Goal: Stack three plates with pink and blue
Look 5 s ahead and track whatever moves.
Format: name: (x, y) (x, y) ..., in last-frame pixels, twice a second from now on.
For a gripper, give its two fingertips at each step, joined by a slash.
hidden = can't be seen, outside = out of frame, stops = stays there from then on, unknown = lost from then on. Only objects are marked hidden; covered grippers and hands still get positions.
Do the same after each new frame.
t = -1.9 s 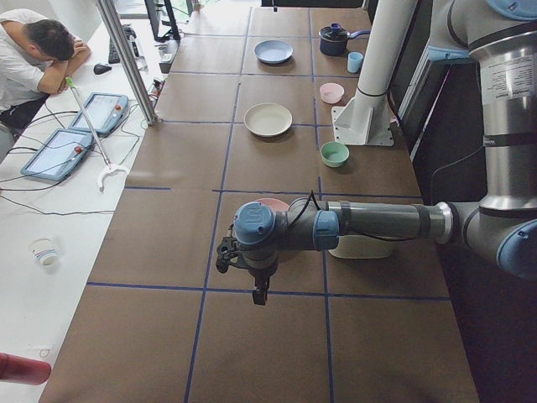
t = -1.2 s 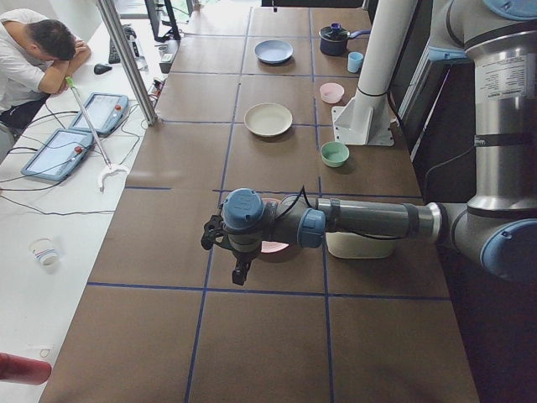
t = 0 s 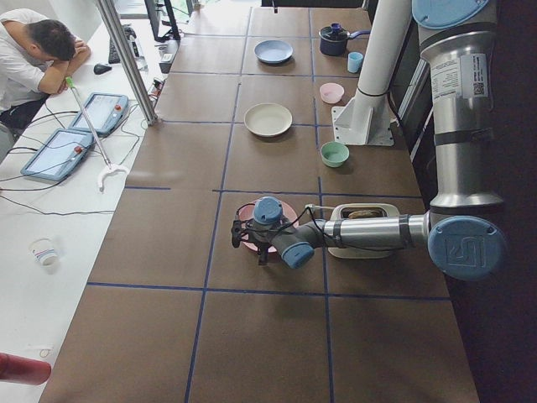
pink plate: (268, 225) (268, 218) (268, 195) (268, 161) (268, 127) (268, 120) stops
left gripper: (263, 264)/(263, 254) (264, 254)/(265, 246) (266, 225)/(266, 220) (266, 186)/(266, 181) (267, 146)/(267, 143) (260, 147)/(260, 143) (251, 156)/(252, 151) (251, 183)/(252, 177) (264, 243)/(265, 236) (278, 303)/(279, 296) (280, 311)/(282, 304)
right gripper: (276, 13)/(276, 10) (276, 13)/(276, 11) (276, 13)/(276, 11) (276, 13)/(276, 11) (276, 13)/(276, 11) (275, 13)/(275, 11) (274, 13)/(274, 10) (273, 14)/(273, 11) (272, 18)/(272, 15) (272, 22)/(272, 19) (273, 31)/(273, 28)

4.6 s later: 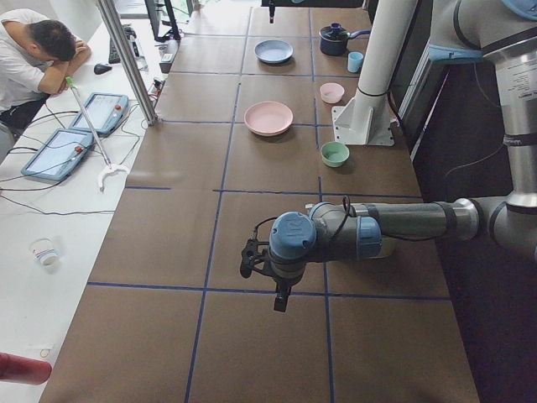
blue plate: (274, 51) (274, 52) (274, 53) (273, 54) (266, 60) (255, 75) (259, 96) (266, 113) (267, 116) stops
left gripper: (279, 311)/(281, 303) (280, 311)/(282, 304) (281, 312)/(282, 304) (282, 313)/(283, 305) (282, 313)/(283, 306) (282, 313)/(283, 306) (282, 313)/(283, 306) (282, 314)/(284, 306) (278, 310)/(279, 303) (272, 306)/(274, 298) (267, 301)/(268, 294)
right gripper: (272, 23)/(272, 19) (274, 32)/(274, 29) (275, 42)/(275, 39) (275, 47)/(275, 44) (268, 50)/(268, 48) (259, 66)/(259, 63) (261, 84)/(261, 81) (266, 98)/(266, 95) (267, 80)/(267, 76) (266, 54)/(266, 50) (266, 28)/(266, 25)

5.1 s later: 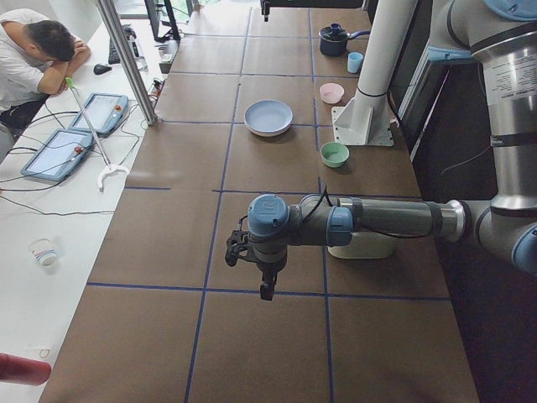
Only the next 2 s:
right gripper: (266, 22)/(266, 18) (272, 17)/(272, 14) (279, 12)/(279, 9) stops

